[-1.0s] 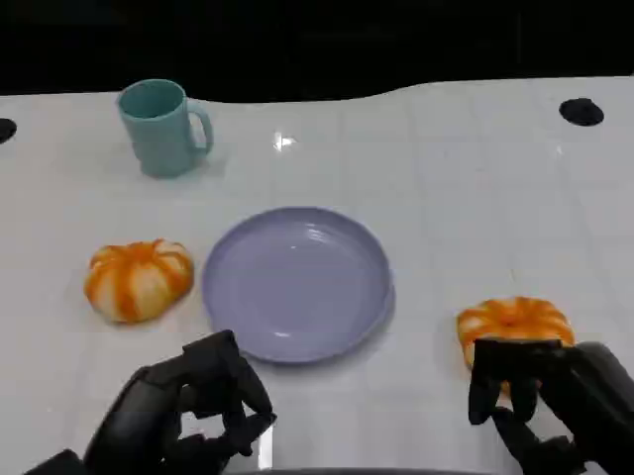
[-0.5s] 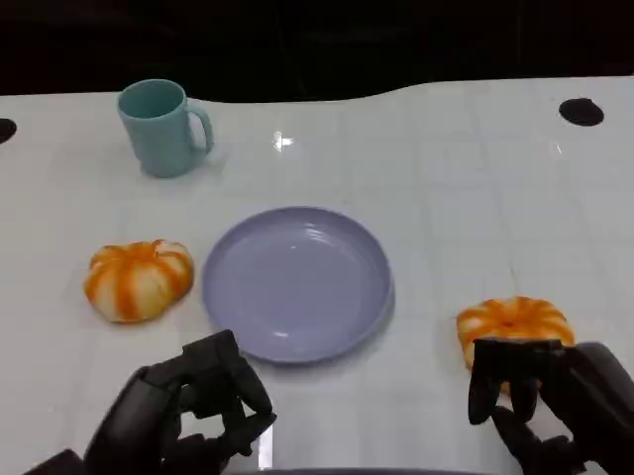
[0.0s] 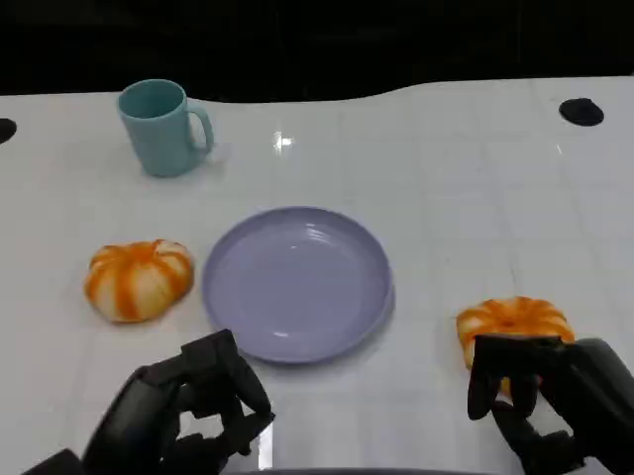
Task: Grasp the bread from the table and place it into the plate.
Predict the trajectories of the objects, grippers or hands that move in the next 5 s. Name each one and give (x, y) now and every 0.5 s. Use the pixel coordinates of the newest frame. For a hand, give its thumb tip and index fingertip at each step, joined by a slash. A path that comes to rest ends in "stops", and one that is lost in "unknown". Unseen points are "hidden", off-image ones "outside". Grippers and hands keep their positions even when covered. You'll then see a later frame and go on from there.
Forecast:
orange striped bread bun: (515, 344) (515, 344) (515, 344) (515, 344) (511, 332) (505, 313) (468, 273) (377, 255) (325, 264) (301, 275) (295, 295)
left robot hand: (273, 416)/(267, 413) (270, 414)/(264, 411) (271, 414)/(265, 411) (273, 415)/(268, 412) (275, 416)/(270, 412) (277, 416)/(271, 412) (279, 415)/(273, 412) (283, 418)/(277, 414) (288, 423)/(282, 419) stops
right robot hand: (493, 404)/(475, 417) (500, 394)/(459, 344) (511, 397)/(464, 320) (524, 402)/(475, 308) (521, 388)/(478, 300) (507, 361)/(477, 296) (462, 320)/(445, 268) (377, 302)/(358, 249) (328, 304)/(303, 251) (320, 302)/(278, 236) (338, 319)/(300, 233)

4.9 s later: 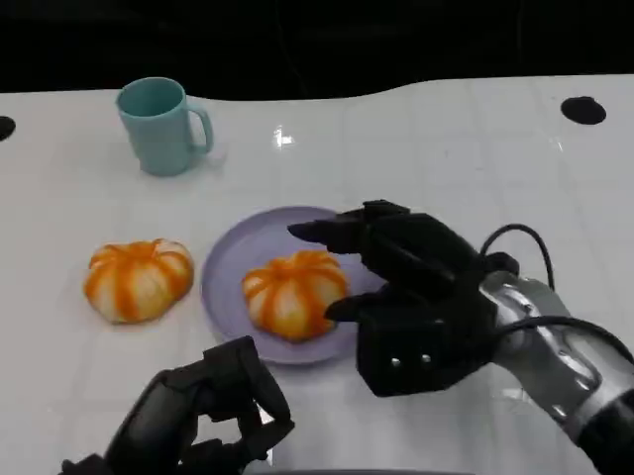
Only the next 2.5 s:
left robot hand: (293, 424)/(286, 421) (290, 420)/(283, 417) (287, 420)/(280, 416) (283, 420)/(277, 416) (280, 420)/(274, 416) (277, 423)/(271, 419)
right robot hand: (326, 313)/(288, 229) (387, 346)/(348, 248) (427, 369)/(392, 310) (467, 392)/(437, 371) (499, 411)/(473, 421) (498, 413)/(475, 421)

